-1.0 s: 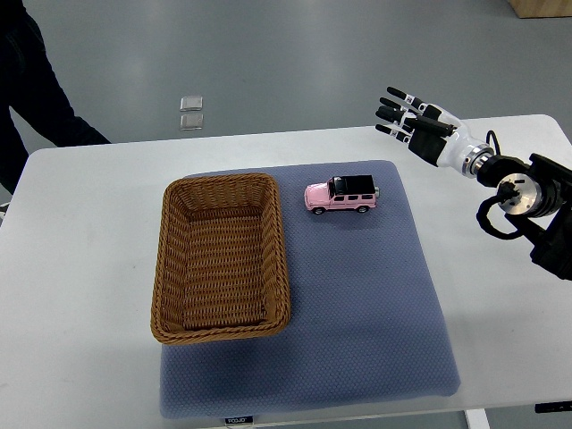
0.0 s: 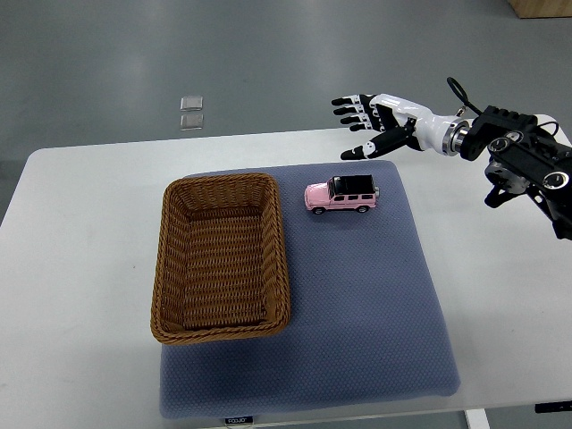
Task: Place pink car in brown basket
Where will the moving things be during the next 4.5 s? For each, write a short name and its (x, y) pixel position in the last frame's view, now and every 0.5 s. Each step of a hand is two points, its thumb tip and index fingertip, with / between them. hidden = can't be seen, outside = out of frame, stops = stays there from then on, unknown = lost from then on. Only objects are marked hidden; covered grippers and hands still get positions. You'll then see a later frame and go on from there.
pink toy car: (341, 195) (341, 195) (342, 195) (340, 188) (331, 170) (260, 176) (225, 209) (233, 223) (221, 239) (216, 245)
black and white robot hand: (342, 156)/(333, 102) (352, 197)/(320, 151) (349, 207)/(324, 168) (346, 200)/(326, 170) (338, 180)/(317, 151) (271, 185)/(243, 155) (237, 218)/(208, 185) (248, 230)/(215, 199) (249, 172)/(238, 129) (304, 145)/(299, 108)

